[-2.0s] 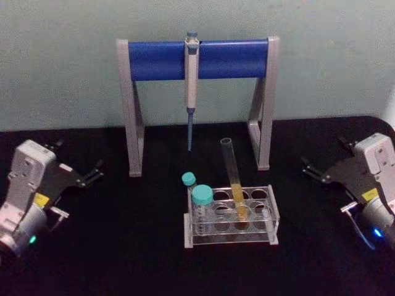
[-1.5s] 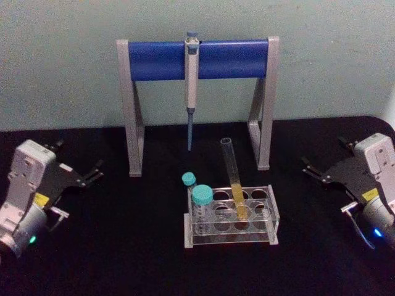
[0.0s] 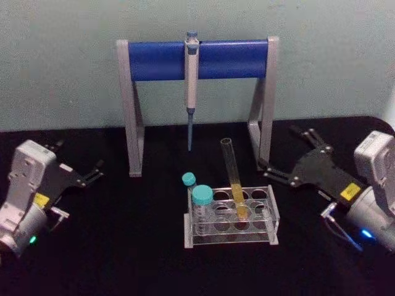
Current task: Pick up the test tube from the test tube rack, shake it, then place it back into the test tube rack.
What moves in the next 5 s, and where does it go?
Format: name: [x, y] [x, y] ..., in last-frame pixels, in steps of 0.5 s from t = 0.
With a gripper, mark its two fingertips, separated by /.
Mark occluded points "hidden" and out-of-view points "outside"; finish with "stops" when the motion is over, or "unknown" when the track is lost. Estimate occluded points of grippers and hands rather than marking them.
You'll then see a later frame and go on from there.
glass test tube with yellow liquid: [235, 181] [235, 181] [235, 181] [235, 181] [235, 181] [235, 181] [235, 180] [239, 172] [245, 153] [252, 138] [254, 133]
robot's right gripper: [263, 157]/[294, 127] [234, 165]/[263, 137] [218, 170]/[245, 144] [216, 171]/[242, 147] [217, 170]/[243, 146] [220, 167]/[238, 149] [227, 161]/[233, 155] [228, 161]/[234, 155] [234, 145]/[240, 140] [250, 118]/[258, 112] [251, 116]/[258, 110]

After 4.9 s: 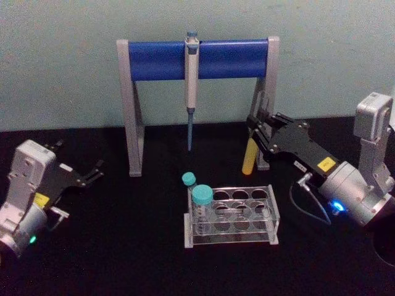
glass test tube with yellow liquid: [256, 133] [245, 150] [270, 150] [264, 143] [249, 136] [276, 151] [263, 148] [249, 145] [261, 139] [279, 132] [256, 129]
robot's right gripper: [253, 115]/[260, 110] [235, 133]/[241, 126] [264, 138]/[271, 130] [260, 110]/[268, 103] [247, 114]/[253, 109] [268, 134]/[274, 127] [266, 113]/[274, 106] [236, 117]/[243, 110] [258, 133]/[264, 126] [275, 114]/[283, 107] [249, 109]/[256, 103]

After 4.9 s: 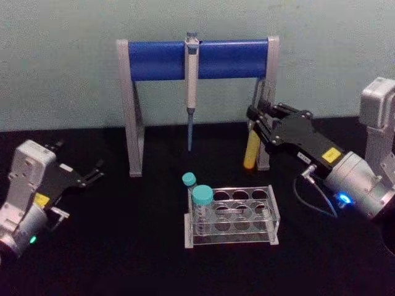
glass test tube with yellow liquid: [257, 126] [255, 142] [251, 148] [246, 153] [241, 161] [238, 168] [236, 173] [235, 177] [235, 180] stops
robot's right gripper: [255, 106]/[262, 100] [244, 129]/[250, 122] [247, 131]/[253, 124] [239, 138]/[246, 131] [234, 145]/[240, 138] [232, 151]/[238, 145] [229, 157]/[234, 150] [227, 161]/[233, 155] [226, 164]/[232, 158] stops

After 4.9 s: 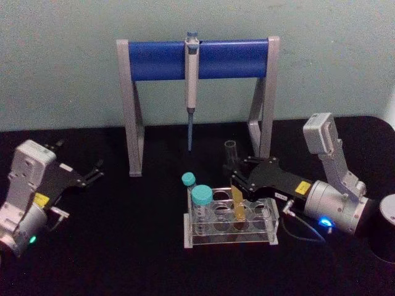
robot's right gripper: [227, 165]/[232, 159] [224, 167]/[234, 156] [218, 173]/[239, 150] [219, 167]/[243, 141] [263, 115]/[298, 97] [286, 160]/[320, 149] stops

